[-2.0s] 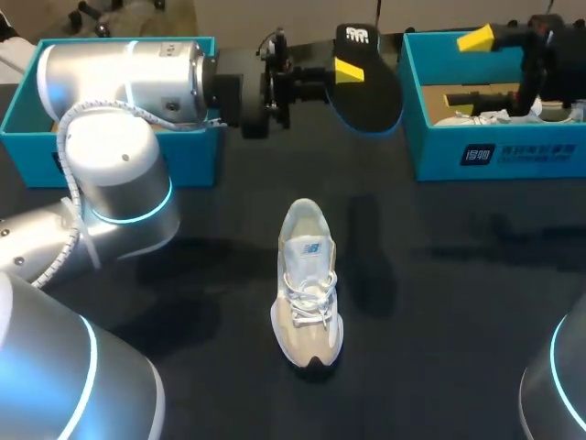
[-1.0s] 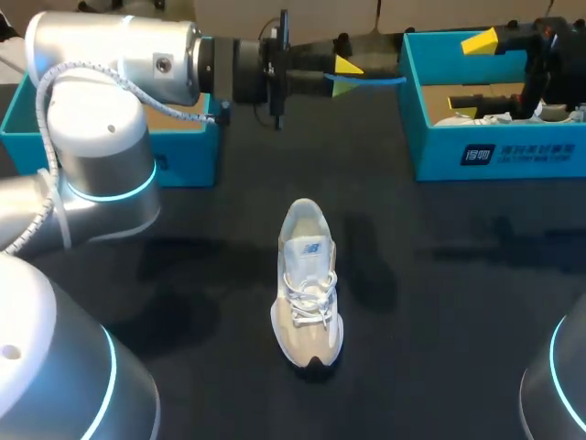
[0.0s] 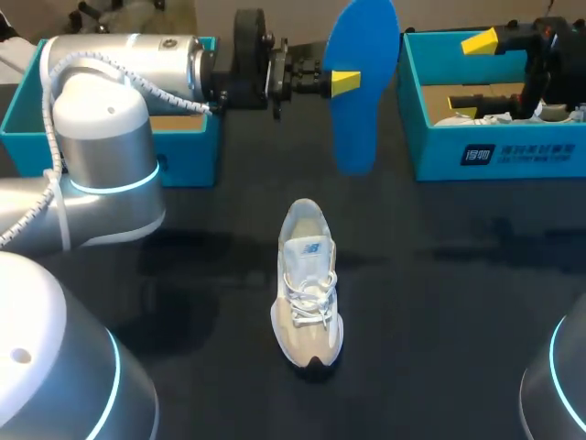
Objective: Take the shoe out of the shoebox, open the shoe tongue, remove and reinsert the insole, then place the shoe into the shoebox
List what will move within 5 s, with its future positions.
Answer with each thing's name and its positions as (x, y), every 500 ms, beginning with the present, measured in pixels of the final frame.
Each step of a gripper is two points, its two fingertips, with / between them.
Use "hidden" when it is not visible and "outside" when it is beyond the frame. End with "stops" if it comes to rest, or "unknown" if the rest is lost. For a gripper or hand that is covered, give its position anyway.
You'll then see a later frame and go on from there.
black and blue insole: (361, 81) (362, 81) (361, 83) (360, 87) (359, 90) stops
robot's left gripper: (359, 75)/(359, 77) (363, 71)/(363, 72) (364, 73)/(364, 71) (364, 76)/(365, 72) (362, 72)/(362, 68) (360, 67)/(360, 63) stops
robot's right gripper: (462, 53)/(449, 102) (462, 53)/(449, 102) (462, 53)/(449, 102) (455, 51)/(449, 101) (433, 25)/(445, 78) outside/(442, 51) outside/(429, 39) (373, 1)/(429, 34) (355, 17)/(417, 39) (338, 34)/(404, 47) (329, 35)/(397, 43)

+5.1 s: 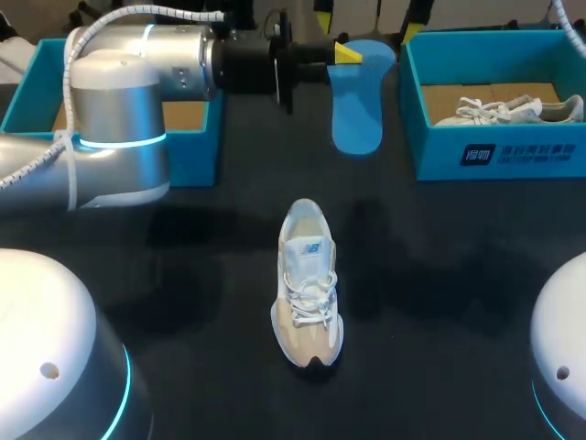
black and blue insole: (360, 93) (360, 93) (360, 93) (360, 93) (360, 93) (360, 93) (360, 93) (356, 90) (352, 87) (346, 81) (338, 72)
robot's left gripper: (361, 64)/(361, 60) (361, 64)/(361, 60) (361, 64)/(361, 60) (361, 64)/(361, 60) (361, 64)/(361, 60) (361, 64)/(361, 60) (361, 64)/(361, 60) (361, 64)/(361, 60) (360, 63)/(360, 60) (348, 50)/(348, 48) (333, 55)/(334, 55)
robot's right gripper: (330, 33)/(398, 41) (326, 32)/(394, 40) (340, 16)/(409, 32) (382, 14)/(445, 41) (405, 28)/(456, 66) (414, 35)/(448, 81) (421, 47)/(437, 91) (427, 58)/(428, 104) stops

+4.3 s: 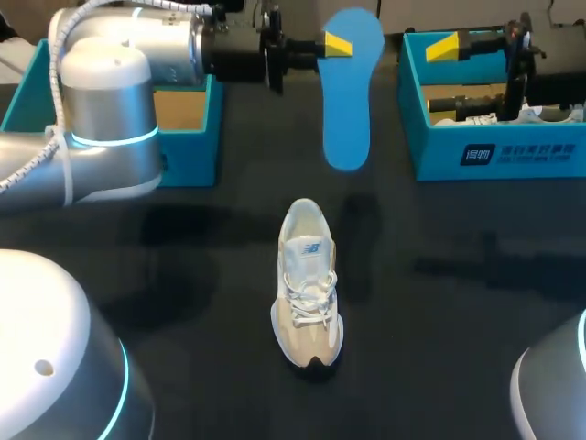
black and blue insole: (349, 84) (341, 76) (334, 67) (328, 59) (326, 49) (323, 44) (320, 43) (324, 51) (330, 57) (339, 60) (351, 51)
robot's left gripper: (350, 53)/(351, 50) (335, 54)/(335, 52) (335, 58)/(335, 57) (327, 47)/(327, 48) (323, 43)/(323, 46) (323, 48)/(322, 52) (322, 42)/(322, 46) (323, 51)/(323, 55) (324, 57)/(324, 60) (339, 64)/(339, 67) (349, 59)/(349, 62)
robot's right gripper: (426, 60)/(427, 106) (426, 59)/(427, 105) (426, 59)/(427, 105) (426, 59)/(427, 105) (426, 59)/(427, 105) (426, 59)/(427, 105) (426, 59)/(427, 105) (427, 56)/(428, 103) (409, 51)/(411, 97) (379, 50)/(383, 88) (368, 58)/(370, 80)

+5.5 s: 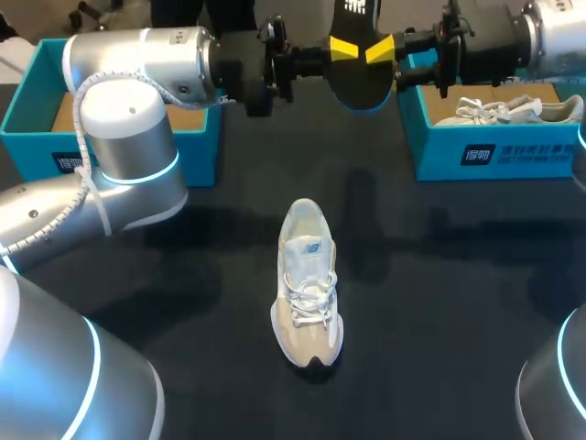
black and blue insole: (358, 48) (360, 51) (364, 52) (369, 46) (370, 34) (363, 27) (363, 26) (355, 29) (344, 27) (342, 26) (335, 53)
robot's left gripper: (357, 54)/(357, 58) (359, 56)/(359, 59) (360, 55)/(360, 64) (334, 38)/(331, 88) (298, 42)/(298, 101) (290, 44)/(294, 102) (290, 45)/(293, 102) (291, 62)/(293, 115) (270, 109)/(266, 155) (254, 135)/(248, 174) (238, 161)/(235, 196)
robot's right gripper: (366, 60)/(368, 78) (365, 64)/(366, 79) (366, 71)/(366, 73) (378, 64)/(378, 66) (376, 52)/(376, 53) (369, 52)/(369, 52) (369, 52)/(369, 52) (366, 58)/(367, 58) (351, 57)/(352, 57) (349, 61)/(350, 61) (337, 104)/(338, 103)

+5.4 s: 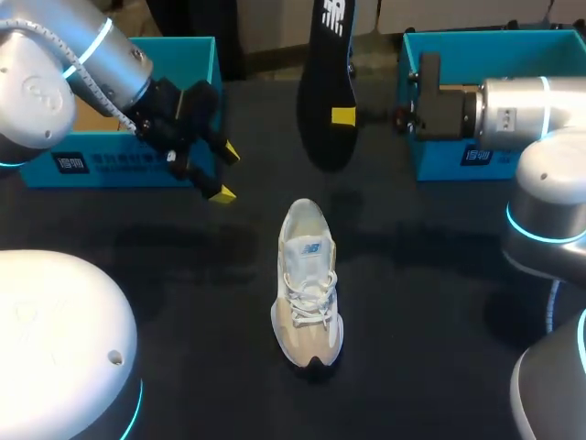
black and blue insole: (329, 75) (329, 74) (326, 83) (311, 104) (297, 124) (296, 136) (295, 151) (294, 159) (293, 163) (292, 165) (291, 170)
robot's left gripper: (234, 163)/(232, 198) (235, 165)/(232, 199) (239, 175)/(237, 210) stops
robot's right gripper: (332, 116)/(333, 116) (332, 114)/(333, 114) (331, 125)/(331, 124) (318, 141)/(318, 140) (303, 163)/(303, 163) (302, 167)/(303, 166) (300, 188)/(301, 188) (300, 202)/(300, 201) (299, 198)/(300, 197) (295, 199)/(296, 198) (293, 203)/(293, 202)

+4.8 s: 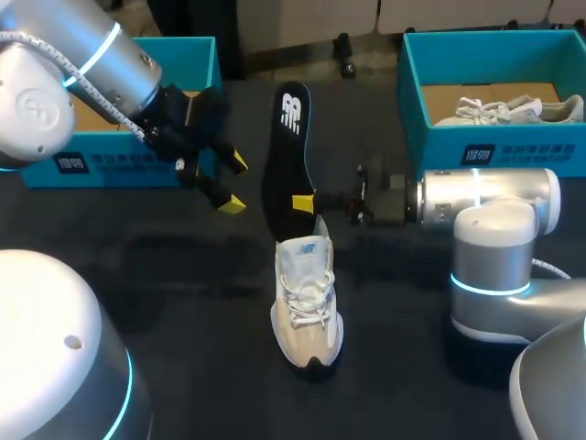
black and blue insole: (289, 169) (293, 172) (297, 175) (300, 179) (301, 188) (302, 198) (303, 203) (304, 202) (305, 201) (301, 203) (299, 204)
robot's right gripper: (293, 203)/(294, 202) (295, 202)/(296, 202) (303, 199)/(303, 199) (304, 210)/(305, 209) (305, 221)/(305, 220) (305, 233)/(305, 232) (304, 237)/(305, 236) (301, 234)/(305, 229) (300, 220)/(305, 213) (297, 214)/(298, 213) (296, 230)/(296, 230)

